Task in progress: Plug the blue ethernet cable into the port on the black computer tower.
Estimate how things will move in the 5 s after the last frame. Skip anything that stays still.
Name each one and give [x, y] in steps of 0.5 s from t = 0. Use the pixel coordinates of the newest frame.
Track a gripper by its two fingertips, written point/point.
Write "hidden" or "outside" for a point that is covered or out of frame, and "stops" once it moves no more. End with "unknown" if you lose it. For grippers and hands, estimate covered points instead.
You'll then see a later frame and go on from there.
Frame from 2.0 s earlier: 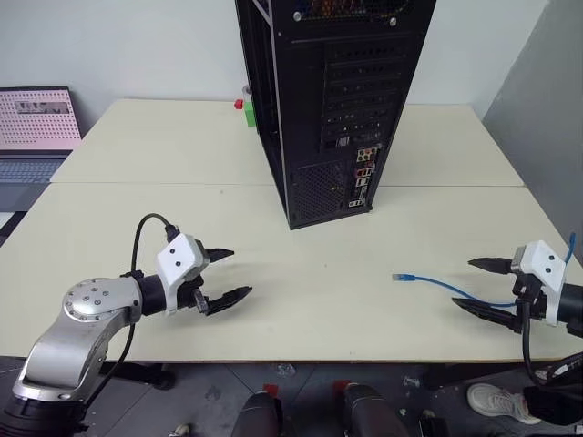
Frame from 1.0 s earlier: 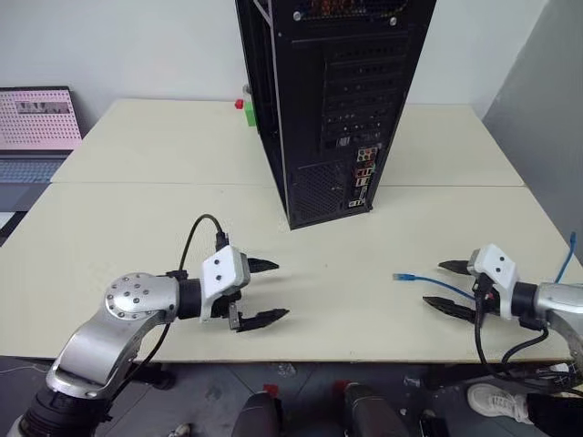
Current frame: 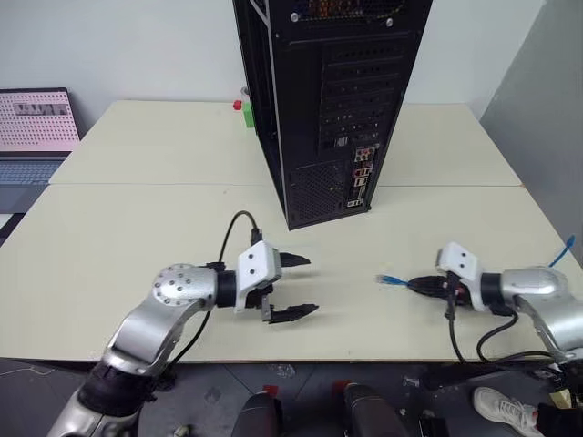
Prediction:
blue ethernet cable: [486, 304] [446, 305] [437, 305] [435, 304] [434, 302] [433, 302] [432, 302] [432, 299] [436, 289] [436, 277] [434, 271]
left gripper: [311, 262]/[319, 306] [326, 258]/[331, 296] [328, 269]/[329, 291] [329, 273]/[328, 281] [332, 263]/[330, 274] [332, 258]/[329, 268] [332, 253]/[329, 263] [329, 247]/[330, 258] [311, 229]/[331, 246] [299, 208]/[334, 231] [294, 200]/[329, 225]
right gripper: [407, 282]/[407, 286] [358, 279]/[358, 283] [347, 280]/[347, 284] [349, 275]/[348, 284] [362, 251]/[358, 280] [351, 252]/[347, 273] [340, 253]/[336, 266] [338, 250]/[335, 257] [359, 228]/[356, 234] [374, 201]/[371, 205] [373, 189]/[370, 193]

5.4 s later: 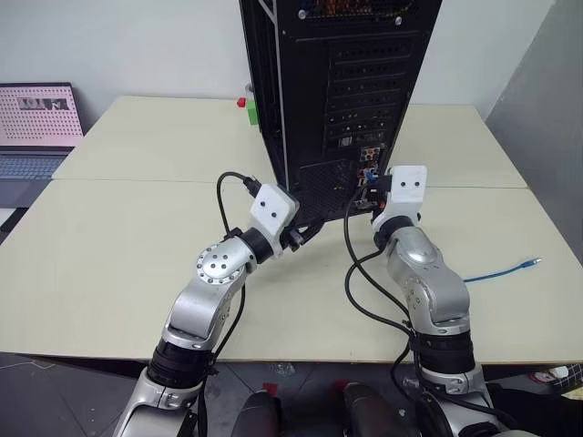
blue ethernet cable: [433, 266] [431, 266] [428, 264] [426, 264] [425, 264] [427, 265] [427, 265] [427, 264] [426, 264] [426, 264] [420, 263]
right gripper: [373, 179]/[369, 183] [369, 180]/[366, 184] [367, 178]/[363, 182] [366, 177]/[363, 182] [365, 177]/[362, 182] [367, 178]/[363, 183] [367, 178]/[363, 183] [366, 177]/[362, 182] [365, 177]/[362, 182] [364, 176]/[360, 181] [358, 174]/[354, 180]

